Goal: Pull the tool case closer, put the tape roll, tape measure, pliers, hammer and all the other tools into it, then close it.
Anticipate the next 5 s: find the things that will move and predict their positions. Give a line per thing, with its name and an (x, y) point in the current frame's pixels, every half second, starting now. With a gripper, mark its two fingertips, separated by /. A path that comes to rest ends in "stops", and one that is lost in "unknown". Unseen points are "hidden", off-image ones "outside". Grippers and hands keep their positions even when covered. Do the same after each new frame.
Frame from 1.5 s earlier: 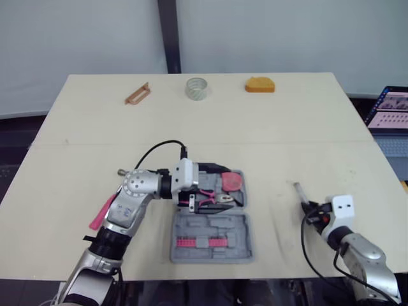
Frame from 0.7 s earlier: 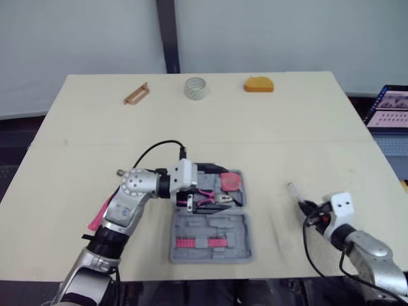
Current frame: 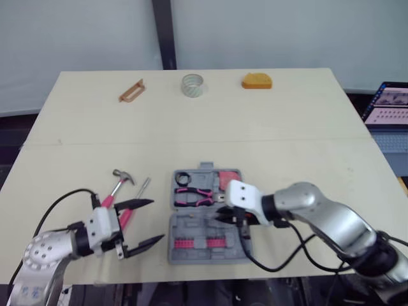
clear voltage tester pen: (214, 217) (208, 217) (202, 217) (199, 218) (199, 218) (198, 217) stops
left gripper: (154, 201)/(165, 235) (151, 207)/(164, 240) (147, 212)/(162, 245) (147, 213)/(162, 245) (147, 212)/(162, 244) (147, 213)/(162, 246) (147, 215)/(161, 248) (149, 215)/(164, 247) (150, 212)/(166, 244) stops
right gripper: (215, 212)/(214, 219) (208, 213)/(207, 219) (200, 213)/(200, 219) (197, 215)/(197, 220) (196, 216)/(196, 221) (197, 212)/(196, 225) (200, 205)/(198, 230) (191, 208)/(193, 215) (196, 213)/(196, 216) stops

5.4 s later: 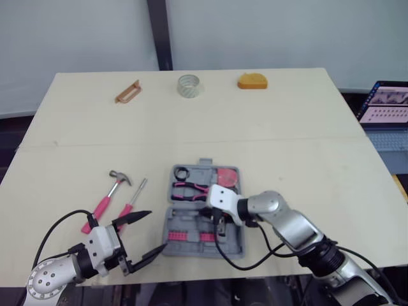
left gripper: (152, 211)/(168, 244) (153, 211)/(168, 244) (154, 211)/(169, 244) (154, 212)/(170, 244) (106, 198)/(125, 219) (46, 201)/(71, 214) (38, 199)/(63, 211) (40, 203)/(64, 215) (54, 204)/(77, 218) (85, 200)/(109, 214) (91, 191)/(114, 202)
right gripper: (198, 210)/(199, 214) (199, 214)/(199, 218) (199, 217)/(199, 221) (200, 221)/(199, 224) (270, 196)/(263, 212) (322, 195)/(308, 209) (333, 199)/(318, 212) (330, 197)/(315, 212) (310, 190)/(298, 208) (268, 177)/(262, 200) (239, 168)/(233, 194)

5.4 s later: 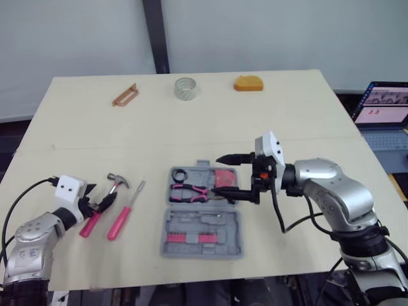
clear voltage tester pen: (197, 215) (197, 215) (197, 215) (197, 215) (197, 215) (197, 215) (200, 213) (202, 212) stops
pink-handled hammer: (103, 203) (103, 203) (103, 201) (103, 201) (87, 189) (134, 195) (164, 208) (181, 215) (190, 218) (198, 221) (205, 222)
pink-handled screwdriver: (126, 211) (126, 211) (127, 210) (127, 210) (127, 210) (126, 210) hidden hidden hidden (135, 203) (135, 203)
grey tool case: (203, 211) (203, 211) (204, 211) (204, 211) (204, 211) (203, 211) (206, 210) (208, 209) stops
left gripper: (96, 184)/(117, 192) (108, 183)/(124, 187) (116, 181)/(120, 183) (116, 182)/(120, 184) (111, 171)/(115, 174) (164, 189)/(168, 196) (196, 205)/(198, 212) (214, 213)/(214, 220) (222, 216)/(222, 223) (230, 219)/(230, 226) (236, 220)/(236, 228)
right gripper: (215, 161)/(210, 190) (216, 157)/(210, 185) (216, 159)/(209, 187) (216, 155)/(212, 187) (221, 161)/(217, 194) (241, 184)/(240, 215) (252, 189)/(252, 220) (259, 192)/(259, 223) (264, 194)/(263, 225) (268, 196)/(267, 226) (270, 196)/(269, 227)

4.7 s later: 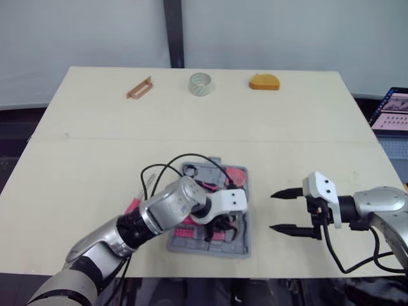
pink-handled hammer: (201, 222) (206, 222) (208, 221) (208, 221) (209, 222) (211, 224) (212, 224) (212, 224) (212, 224) (211, 226) (211, 227)
left gripper: (233, 221)/(233, 228) (238, 220)/(238, 228) (239, 219)/(239, 227) (240, 219)/(240, 227) (241, 215)/(238, 234) (242, 215)/(241, 227) (216, 214)/(216, 222) (212, 217)/(212, 222) (212, 219)/(212, 223) (212, 221)/(212, 225) (206, 213)/(208, 221)

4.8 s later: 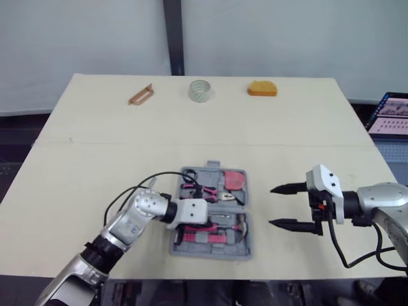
pink-handled screwdriver: (135, 206) (135, 207) (135, 207) (131, 209) (127, 212) (127, 212) (127, 212) (128, 211) (135, 209) (146, 206) (157, 203)
grey tool case: (212, 212) (211, 213) (210, 213) (208, 213) stops
left gripper: (212, 222)/(212, 226) (197, 200)/(201, 215) (182, 178)/(190, 203) (83, 196)/(100, 212) (67, 194)/(85, 209) (74, 193)/(93, 207) (89, 196)/(109, 209) (110, 202)/(131, 213) (126, 204)/(143, 214) (139, 202)/(149, 212) (152, 201)/(154, 211)
right gripper: (270, 192)/(268, 222) (277, 190)/(274, 218) (284, 188)/(279, 214) (317, 194)/(306, 213) (328, 201)/(316, 217) (320, 195)/(309, 214) (291, 185)/(284, 208) (251, 174)/(249, 202) (240, 173)/(240, 205) (248, 180)/(250, 213) (256, 187)/(260, 222)

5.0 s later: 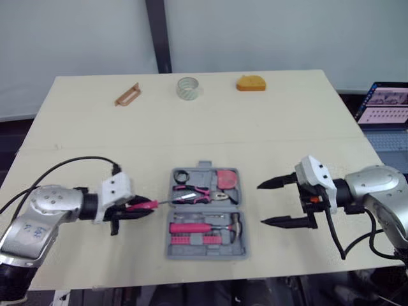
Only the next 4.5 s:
pink-handled screwdriver: (157, 203) (191, 234) (202, 247) (203, 245) (207, 247) (211, 247) stops
left gripper: (152, 201)/(154, 211) (181, 226)/(182, 240) (193, 240)/(194, 254) (195, 240)/(198, 252) (199, 241)/(201, 254) (202, 241)/(204, 253) (204, 238)/(207, 255) (207, 235)/(208, 263) (203, 226)/(205, 254) (205, 246)/(205, 251)
right gripper: (256, 187)/(260, 222) (268, 208)/(273, 244) (269, 217)/(275, 253) (269, 215)/(273, 251) (268, 214)/(271, 249) (267, 213)/(270, 248) (267, 212)/(270, 247) (267, 212)/(270, 247) (267, 212)/(270, 249) (266, 209)/(268, 245)

